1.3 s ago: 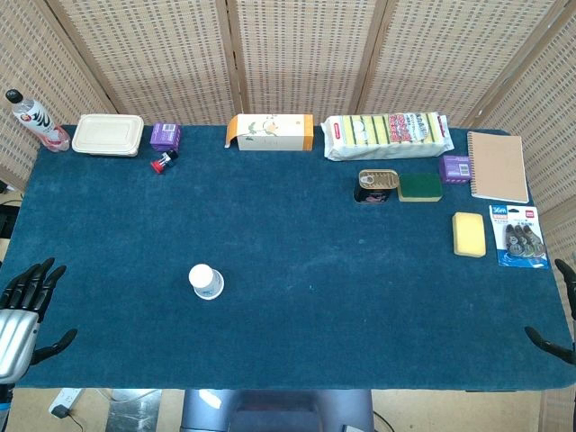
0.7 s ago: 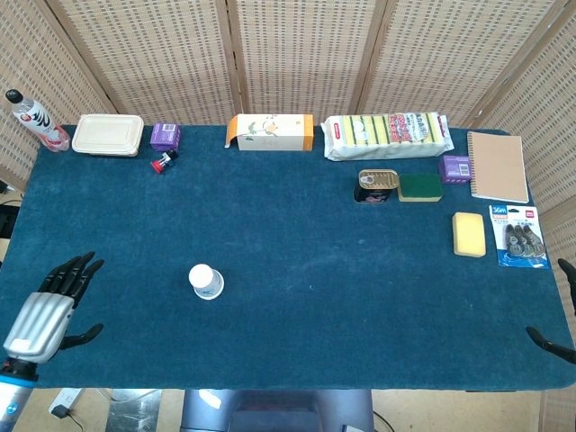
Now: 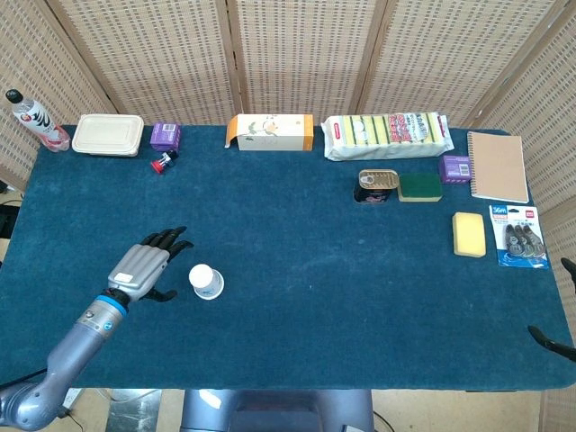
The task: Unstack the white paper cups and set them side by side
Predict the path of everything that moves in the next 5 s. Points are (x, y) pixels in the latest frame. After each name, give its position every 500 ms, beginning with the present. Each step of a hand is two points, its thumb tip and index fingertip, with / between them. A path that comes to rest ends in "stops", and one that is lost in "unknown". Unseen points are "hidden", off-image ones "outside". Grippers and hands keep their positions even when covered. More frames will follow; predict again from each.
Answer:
white paper cup: (206, 281) (206, 281) (206, 281) (206, 281) (204, 279) (200, 271) (179, 265) (164, 271) (171, 275) (175, 274) (177, 274)
left robot hand: (176, 293)/(193, 245) (194, 292)/(210, 249) (197, 292)/(211, 258) (199, 292)/(209, 266) (197, 291)/(207, 265) (191, 285)/(201, 257) (168, 279)/(177, 249) (155, 284)/(163, 255) (164, 287)/(171, 261) (163, 286)/(171, 242) (122, 294)/(118, 233)

